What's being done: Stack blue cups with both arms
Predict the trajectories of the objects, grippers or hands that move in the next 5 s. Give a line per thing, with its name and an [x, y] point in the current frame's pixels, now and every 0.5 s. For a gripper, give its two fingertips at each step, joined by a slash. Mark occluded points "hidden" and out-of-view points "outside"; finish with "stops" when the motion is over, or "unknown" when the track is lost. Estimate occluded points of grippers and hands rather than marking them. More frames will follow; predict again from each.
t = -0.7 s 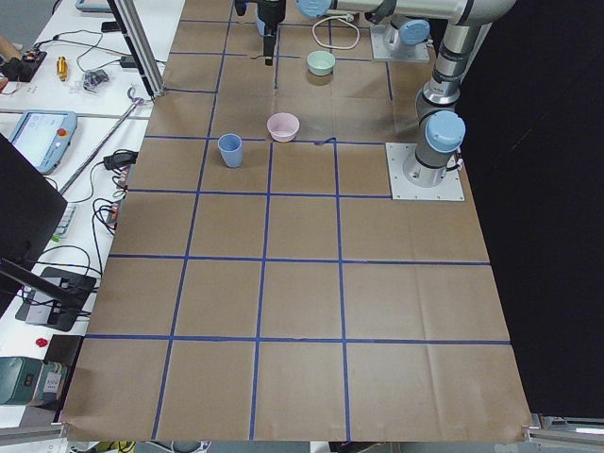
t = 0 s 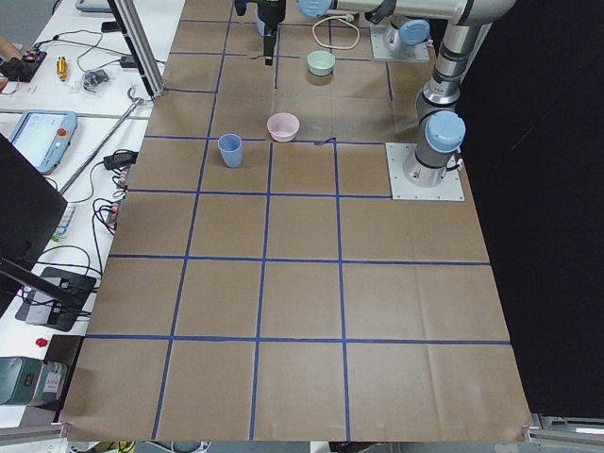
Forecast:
blue cup: [231, 151] [231, 151] [231, 151] [231, 151] [231, 151] [231, 150] [231, 148] [231, 147] [235, 123] [239, 95] [240, 85]
robot's left gripper: [269, 65]/[271, 47] [270, 68]/[272, 50] [265, 76]/[267, 58] [247, 100]/[250, 82] [231, 127]/[233, 109] [230, 141]/[233, 123] [233, 144]/[234, 131] [232, 137]/[233, 135] [230, 116]/[230, 115] [237, 81]/[237, 80] [245, 75]/[245, 73]
robot's right gripper: outside outside outside outside [269, 15]/[268, 4] [270, 16]/[269, 10] [262, 3]/[262, 3] outside outside stops

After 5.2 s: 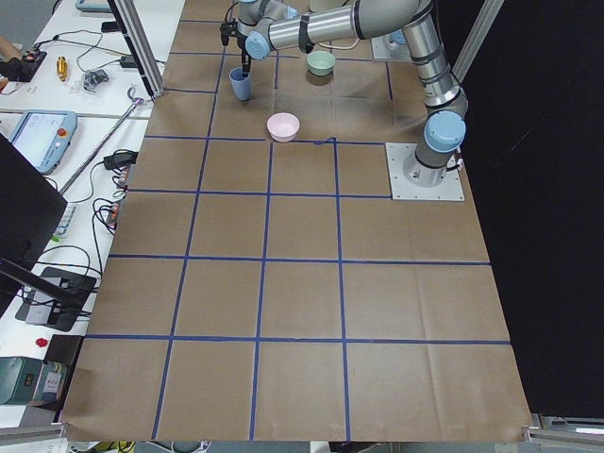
blue cup: hidden hidden hidden hidden [239, 39] [241, 57] [240, 63] [240, 69] [240, 74] stops
robot's left gripper: [245, 76]/[245, 72] [244, 70]/[245, 54] [256, 61]/[259, 44] [267, 63]/[271, 46] [274, 69]/[277, 51] stops
robot's right gripper: outside outside outside [248, 12]/[248, 11] [243, 31]/[243, 30] [245, 46]/[245, 46] [245, 55]/[245, 54] [243, 61]/[243, 60] [236, 57]/[239, 52] [239, 26]/[247, 13] outside

